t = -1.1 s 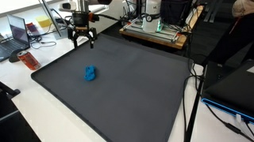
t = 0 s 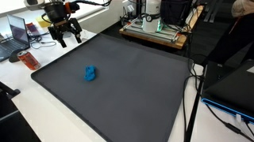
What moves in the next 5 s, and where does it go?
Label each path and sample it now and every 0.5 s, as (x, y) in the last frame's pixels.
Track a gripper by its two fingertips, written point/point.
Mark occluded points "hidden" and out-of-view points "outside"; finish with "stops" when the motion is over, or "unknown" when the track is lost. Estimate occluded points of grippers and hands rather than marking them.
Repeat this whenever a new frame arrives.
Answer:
gripper: (66, 48)/(80, 44) (64, 47)/(78, 46) (66, 51)/(82, 51) (71, 53)/(85, 55) (74, 56)/(88, 60) (79, 58)/(93, 65) (81, 59)/(95, 68) (80, 63)/(94, 73) (83, 67)/(97, 78) (86, 59)/(99, 70) (90, 51)/(103, 61)

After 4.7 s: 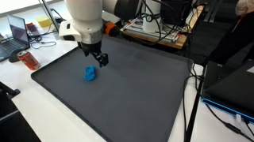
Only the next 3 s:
gripper: (87, 56)/(101, 66) (93, 48)/(106, 57) (97, 45)/(109, 53) (96, 42)/(109, 49) (94, 38)/(107, 45) (93, 29)/(109, 35) (93, 13)/(110, 16)

